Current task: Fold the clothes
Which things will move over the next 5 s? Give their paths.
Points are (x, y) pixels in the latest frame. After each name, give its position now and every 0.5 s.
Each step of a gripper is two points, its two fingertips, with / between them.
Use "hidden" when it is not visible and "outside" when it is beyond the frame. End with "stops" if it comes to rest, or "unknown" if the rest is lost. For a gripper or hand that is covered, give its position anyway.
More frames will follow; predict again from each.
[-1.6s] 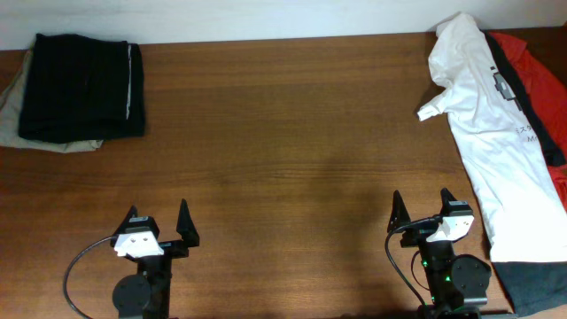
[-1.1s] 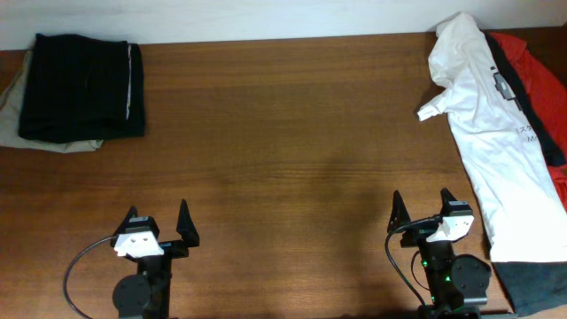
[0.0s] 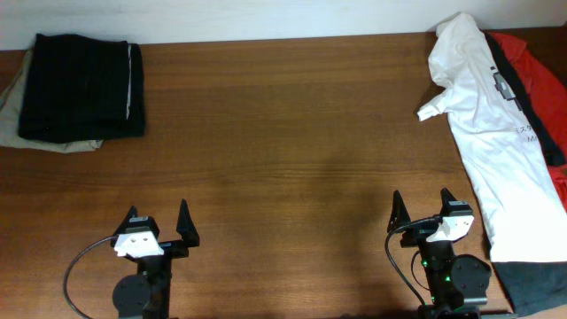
white T-shirt with robot print: (503, 151) (503, 151) (503, 151) (503, 151) (503, 151) (503, 151) (503, 151) (503, 151) (503, 151) (471, 150) (338, 147)
robot's right gripper: (398, 192)/(442, 190) (397, 192)/(442, 190) (396, 190)/(440, 187) (384, 200)/(412, 182) (411, 160)/(453, 157) (405, 86)/(448, 91) (405, 96)/(436, 105) (431, 91)/(464, 98) (447, 103)/(455, 105) (391, 65)/(391, 65) (182, 131)/(215, 114)

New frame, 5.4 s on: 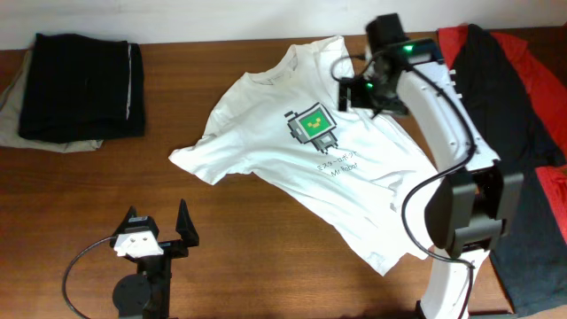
robot's left gripper: (136, 208)/(182, 201) (136, 208)/(182, 201) (135, 208)/(181, 201) (134, 208)/(180, 201) (134, 208)/(180, 201) (134, 208)/(180, 201) (134, 208)/(180, 201) (139, 205)/(185, 200) (159, 182)/(205, 191) (168, 157)/(206, 156) (174, 168)/(204, 169)
robot's right gripper: (340, 105)/(380, 109) (354, 111)/(393, 121) (371, 112)/(409, 130) (396, 157)/(398, 158) (393, 179)/(393, 179) (401, 144)/(401, 144) (382, 70)/(412, 91) (396, 51)/(429, 76) stops

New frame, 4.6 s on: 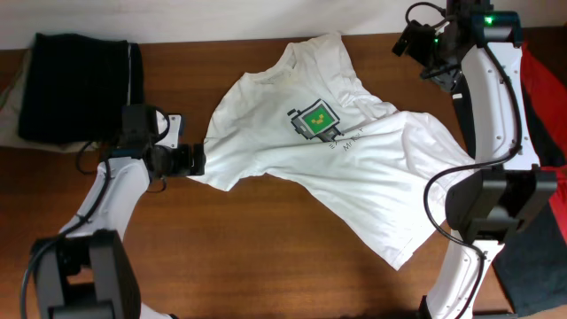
white T-shirt with robot print: (335, 149) (317, 151) (281, 158) (255, 165) (255, 165) (255, 165) (260, 162) (285, 147) (310, 133) stops
robot's left gripper: (166, 160)/(205, 159) (183, 168)/(195, 169) (99, 189)/(99, 189) (105, 207)/(139, 181) (93, 193)/(130, 166) (161, 168)/(196, 148) (170, 166)/(207, 149) (167, 163)/(204, 147) (181, 173)/(218, 159) (181, 182)/(218, 168) (179, 220)/(218, 207)
robot's right gripper: (396, 51)/(429, 76) (396, 51)/(429, 76) (396, 51)/(429, 76) (396, 51)/(429, 76) (396, 51)/(429, 76) (385, 137)/(423, 153) (382, 179)/(393, 183) (441, 43)/(465, 57) (425, 81)/(466, 106) (375, 178)/(408, 204) (373, 169)/(406, 195)

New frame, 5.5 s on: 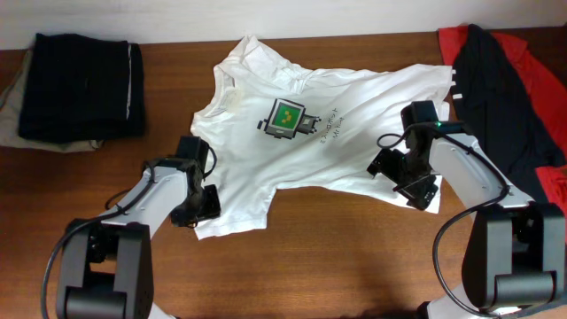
white T-shirt with robot print: (310, 133) (310, 133) (310, 134) (300, 170) (309, 163) (319, 142) (314, 145) (309, 146) (296, 149) (282, 152) (268, 154)
robot's left gripper: (192, 221)/(214, 215) (207, 217)/(207, 217) (207, 215)/(207, 215) (182, 172)/(182, 172) (64, 90)/(64, 90) (171, 78)/(210, 71) (195, 150)/(237, 147) (225, 162)/(225, 162) (170, 166)/(170, 166) (164, 159)/(164, 159) (225, 232)/(225, 232)
robot's right gripper: (374, 177)/(407, 202) (407, 197)/(437, 226) (416, 192)/(432, 210) (454, 195)/(454, 195) (541, 96)/(542, 97) (406, 79)/(440, 102) (352, 105)/(393, 120) (376, 147)/(377, 147) (389, 165)/(390, 166) (399, 149)/(400, 149) (391, 158)/(394, 159)

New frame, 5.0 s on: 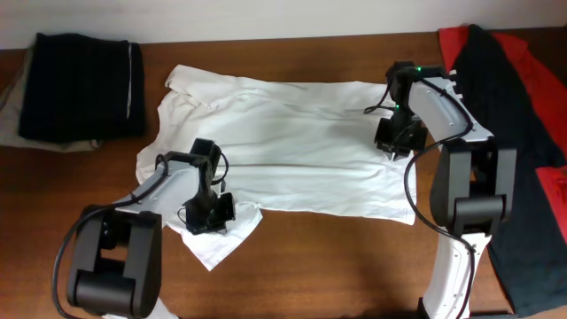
white T-shirt with robot print: (268, 154) (270, 157) (272, 159) (274, 162) stops
robot's left gripper: (225, 232)/(225, 232) (214, 273)/(214, 273) (190, 84)/(227, 71) (179, 100)/(208, 83) (191, 97)/(214, 84) (193, 95)/(215, 84) (201, 90)/(207, 87) (201, 92)/(207, 89) (201, 92)/(207, 89) (192, 85)/(207, 78) (200, 90)/(211, 84)
robot's right gripper: (391, 158)/(394, 159) (406, 156)/(407, 156) (374, 87)/(405, 108) (364, 88)/(397, 105) (359, 89)/(393, 105) (360, 87)/(395, 102) (366, 94)/(398, 109) (368, 86)/(396, 99) (376, 96)/(385, 100) (390, 99)/(390, 99) (390, 100)/(390, 100)

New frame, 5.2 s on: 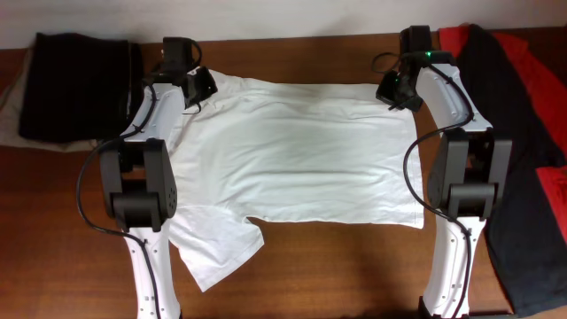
white T-shirt with robot print: (275, 164) (275, 169) (276, 173) (276, 175) (266, 171) (278, 178) stops
robot's left gripper: (205, 88)/(206, 87) (191, 103)/(191, 103) (176, 138)/(178, 137) (209, 123)/(209, 123) (189, 131)/(189, 131) (150, 124)/(150, 124) (203, 113)/(203, 113) (174, 117)/(174, 117) (152, 71)/(195, 57) (121, 136)/(173, 119) (157, 172)/(200, 158)
robot's right gripper: (390, 100)/(390, 100) (404, 96)/(404, 96) (407, 123)/(407, 123) (403, 121)/(403, 121) (392, 126)/(392, 126) (419, 133)/(419, 133) (368, 107)/(371, 108) (392, 115)/(392, 115) (432, 106)/(475, 134) (408, 134)/(454, 156) (384, 163)/(422, 183)

